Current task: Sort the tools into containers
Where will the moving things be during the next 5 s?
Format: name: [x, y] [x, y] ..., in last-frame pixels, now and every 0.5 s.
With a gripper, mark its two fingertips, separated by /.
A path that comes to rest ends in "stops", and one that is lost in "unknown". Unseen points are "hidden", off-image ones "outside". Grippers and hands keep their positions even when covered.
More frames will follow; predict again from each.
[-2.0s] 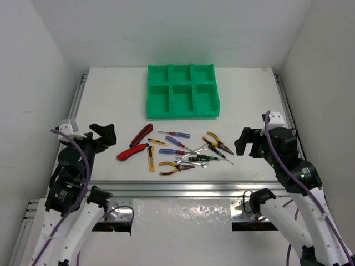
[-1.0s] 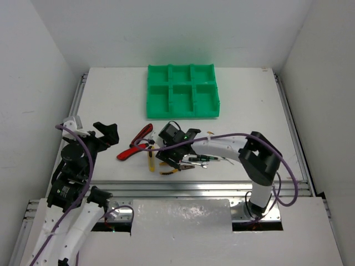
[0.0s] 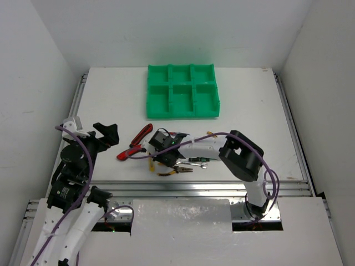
yellow-handled combination pliers: [175, 169] [176, 149] [198, 101] [204, 87] [205, 87] [206, 96] [209, 98] stops
robot's left gripper: [97, 131]/[116, 124] [97, 131]/[116, 124] [97, 131]/[116, 124] [99, 131]/[118, 125] [100, 131]/[120, 125] [101, 131]/[121, 126] [102, 131]/[121, 126] [102, 130]/[121, 126] stops
robot's right gripper: [167, 164]/[167, 164] [169, 148]/[169, 148] [205, 80]/[205, 80] [211, 77]/[211, 77] [211, 78]/[211, 78] [201, 86]/[215, 89] [211, 89]/[221, 89] [206, 132]/[218, 128] [207, 138]/[216, 135] [206, 140]/[219, 135] [211, 138]/[216, 136]

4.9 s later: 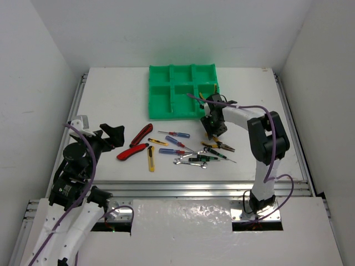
yellow-handled needle-nose pliers: [218, 144] [217, 141] [218, 125] [213, 91] [211, 91] [210, 95] [210, 96] [210, 96] [210, 96] [210, 96] hidden
black and green precision screwdriver: [220, 155] [215, 159] [214, 160] [214, 160] [214, 160] [214, 160] [214, 160] [214, 160] [214, 161] [216, 152] [203, 110]
robot's right gripper: [210, 139]/[217, 136] [215, 133]/[215, 133] [221, 115]/[221, 115] [218, 76]/[218, 76] [217, 80]/[218, 79] [212, 82]/[222, 82] [200, 120]/[213, 117] [209, 153]/[214, 151] [211, 157]/[214, 156] [214, 151]/[216, 150] [200, 101]/[201, 100]

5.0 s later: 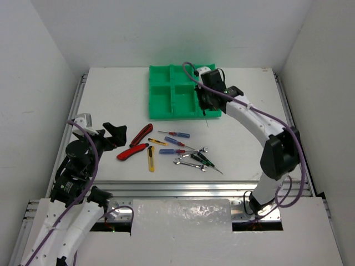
black and green precision screwdriver: [204, 111] [192, 100] [182, 100] stops
black and green precision screwdriver: [209, 162] [209, 162] [209, 162] [209, 162] [209, 162] [209, 162] [200, 130] [186, 96] [188, 99] stops
robot's right gripper: [201, 104]/[202, 103] [188, 79]/[189, 78] [186, 96]/[195, 93] [204, 149]/[209, 147] [203, 157]/[207, 155] [206, 159]/[207, 159] [201, 131]/[202, 131] [179, 86]/[180, 85] [187, 105]/[195, 100] [202, 160]/[209, 156] [201, 162]/[203, 160]

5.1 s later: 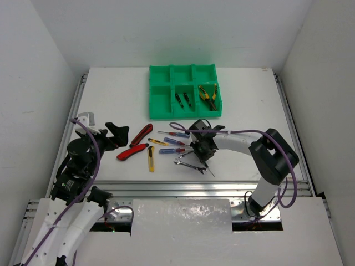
black and green precision screwdriver: [204, 163] [206, 148] [186, 103] [177, 92] hidden [192, 99] [192, 99] [192, 99] [192, 99] hidden hidden
small blue and red screwdriver: [176, 134] [176, 134] [176, 134] [176, 134] [176, 134] [176, 134] [176, 134] [176, 134] [177, 133] [164, 103] [158, 92]
robot's left gripper: [109, 130]/[128, 127] [109, 130]/[128, 127] [109, 130]/[129, 127] [111, 130]/[130, 127] [111, 130]/[130, 127] [112, 130]/[131, 127] [114, 131]/[133, 128] [114, 131]/[133, 128] stops
robot's right gripper: [202, 162]/[203, 161] [202, 144]/[203, 144] [184, 80]/[185, 80] [181, 94]/[189, 89] [194, 140]/[203, 133] [186, 146]/[197, 137] [175, 132]/[181, 125] [179, 137]/[182, 133] [180, 136]/[181, 135] [172, 113]/[173, 112] [159, 100]/[168, 96]

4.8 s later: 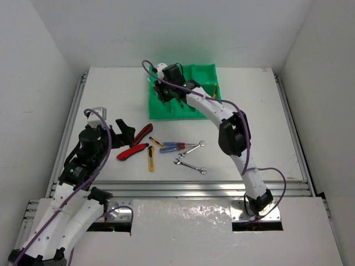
small blue and red screwdriver: [158, 92] hidden hidden [163, 105] stops
blue and red screwdriver: [178, 144] [178, 144] [178, 144] [178, 144] [178, 144] [178, 144] hidden [155, 80] [159, 93] [162, 101] [162, 101]
robot's left gripper: [115, 131]/[134, 129] [124, 131]/[142, 130] [170, 133]/[185, 142] [167, 132]/[175, 139] [171, 141]/[176, 146] [173, 149]/[176, 152] [175, 149]/[177, 151] [154, 79]/[157, 79] [156, 96]/[167, 93] [177, 107]/[189, 109] [178, 144]/[183, 146]
robot's right gripper: [160, 97]/[162, 95] [166, 104]/[180, 97] [209, 143]/[223, 136] [207, 152]/[220, 144] [206, 154]/[217, 146] stops

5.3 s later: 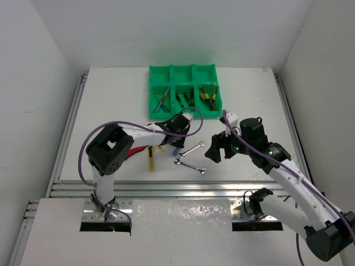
blue and red screwdriver: [180, 142] [173, 112] [167, 95] [166, 100] stops
silver wrench: [190, 166] [190, 166] [190, 166] [190, 166] [190, 166] [190, 166] [191, 166] [191, 166] [192, 167] [187, 156] [181, 154]
robot's left gripper: [181, 144]/[182, 144] [169, 105]/[170, 105] [166, 96]/[168, 95] [154, 95]/[169, 92] [131, 84]/[150, 77] [102, 122]/[122, 116] [112, 130]/[132, 127] [111, 129]/[131, 126] [126, 139]/[142, 133] [160, 147]/[170, 146] [177, 139]/[179, 138]
robot's right gripper: [205, 154]/[217, 146] [205, 154]/[217, 146] [204, 154]/[216, 147] [203, 156]/[214, 148] [197, 159]/[209, 151] [190, 168]/[198, 157] [187, 168]/[191, 164] [188, 166]/[189, 165] [190, 166]/[191, 165] [184, 155]/[185, 154] [178, 152]/[178, 152]

